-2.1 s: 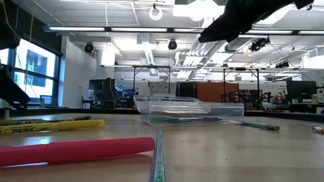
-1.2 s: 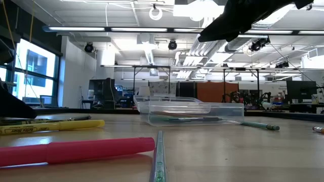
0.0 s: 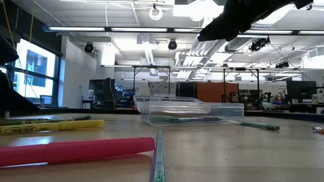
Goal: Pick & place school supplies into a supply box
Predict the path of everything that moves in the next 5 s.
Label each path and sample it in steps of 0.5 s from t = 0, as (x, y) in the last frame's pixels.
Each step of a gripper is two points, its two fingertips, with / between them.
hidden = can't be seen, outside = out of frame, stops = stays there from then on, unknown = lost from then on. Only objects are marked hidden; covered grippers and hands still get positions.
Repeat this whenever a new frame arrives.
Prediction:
yellow-green colored pencil: (19, 122) (19, 122) (19, 122) (19, 122) (19, 122) (27, 116) (61, 78) (136, 60) (170, 81) (176, 109) (178, 116)
robot's left gripper: (39, 110)/(38, 109) (37, 121)/(36, 121) (38, 124)/(37, 125) (38, 124)/(37, 125) (38, 124)/(37, 125) (45, 120)/(44, 120) (78, 80)/(79, 79) (162, 53)/(163, 52) (190, 86)/(192, 85) (191, 89)/(195, 86) (179, 75)/(181, 72)
robot's right gripper: (200, 35)/(199, 38) (200, 35)/(199, 38) (200, 35)/(199, 38) (200, 35)/(199, 38) (200, 35)/(199, 38) (200, 35)/(199, 38) (200, 35)/(199, 38) (200, 37)/(200, 40) (214, 62)/(215, 62) stops

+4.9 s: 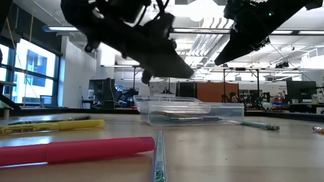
robot's left gripper: (188, 76)/(191, 72) (141, 59)/(142, 56) (77, 61)/(76, 56) outside outside outside outside (12, 68)/(2, 53) outside outside outside

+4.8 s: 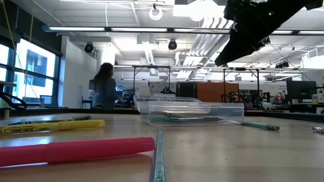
yellow colored pencil: hidden hidden hidden hidden (31, 74) (109, 76) (166, 95) (171, 108) (175, 118) stops
robot's left gripper: outside outside outside outside (63, 65)/(64, 63) (158, 65)/(159, 64) (187, 92)/(189, 91) (192, 90)/(197, 88) (166, 74)/(169, 73) (136, 85)/(138, 84) (86, 67)/(89, 65)
robot's right gripper: (216, 63)/(217, 64) (215, 63)/(217, 64) (219, 64)/(218, 66) (222, 63)/(220, 66) (209, 51)/(208, 54) (207, 43)/(206, 48) (211, 48)/(210, 52) stops

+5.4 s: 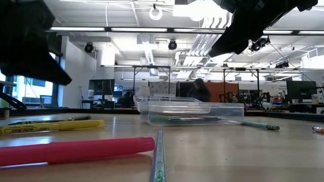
dark green crayon: (39, 122) (45, 122) (50, 122) (50, 122) (49, 122) (49, 122) (49, 122) (54, 121) (60, 120) (115, 99) (173, 87)
robot's left gripper: (69, 83)/(71, 81) (66, 119)/(68, 118) (70, 122)/(73, 121) (78, 105)/(80, 104) (70, 108)/(72, 108) (66, 123)/(69, 123) (69, 128)/(73, 127) (72, 130)/(75, 131) (80, 127)/(80, 127) (139, 91)/(140, 91) (192, 92)/(194, 91)
robot's right gripper: (213, 50)/(211, 54) (212, 49)/(211, 54) (211, 50)/(210, 54) (211, 50)/(210, 54) (211, 50)/(209, 54) (210, 49)/(209, 53) (210, 49)/(208, 53) (209, 49)/(208, 52) (209, 49)/(208, 53) (209, 49)/(208, 53) (219, 59)/(218, 62)

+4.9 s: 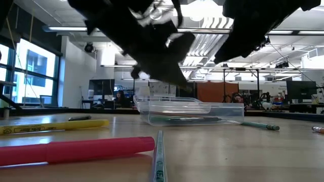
dark green crayon: (171, 83) (182, 100) (183, 106) (185, 113) (185, 117) stops
green pencil with eraser: (252, 124) (252, 124) (252, 124) (252, 124) (254, 124) (260, 124) (273, 124) stops
robot's left gripper: (184, 85)/(185, 84) (197, 100)/(200, 99) (196, 99)/(202, 97) (198, 76)/(203, 74) (195, 80)/(200, 79) stops
robot's right gripper: (215, 57)/(215, 61) (231, 56)/(228, 60) (224, 51)/(221, 55) (243, 88)/(244, 89) (253, 120)/(254, 120) (268, 130)/(268, 127) (285, 116)/(284, 115) (314, 117)/(312, 115) (318, 118)/(315, 116) outside (320, 117)/(318, 115)

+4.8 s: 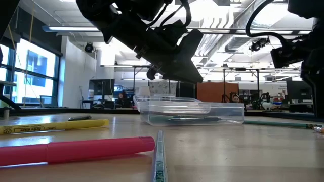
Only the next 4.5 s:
green pencil with eraser: (274, 124) (274, 124) (274, 124) (268, 115) (248, 96) (227, 77) (199, 63) (191, 85) (193, 109) (191, 116)
robot's left gripper: (196, 81)/(202, 79) (196, 81)/(202, 79) (196, 81)/(202, 79) (196, 81)/(202, 79) (196, 81)/(202, 79) (189, 74)/(194, 71) (162, 47)/(166, 44) (149, 40)/(153, 38) stops
robot's right gripper: (323, 117)/(321, 115) outside/(323, 129) (322, 136)/(321, 135) (304, 113)/(304, 113) (280, 76)/(280, 76) (265, 69)/(265, 69) (238, 64)/(238, 64) (231, 88)/(231, 88) (231, 104)/(230, 104) (231, 103)/(228, 101)

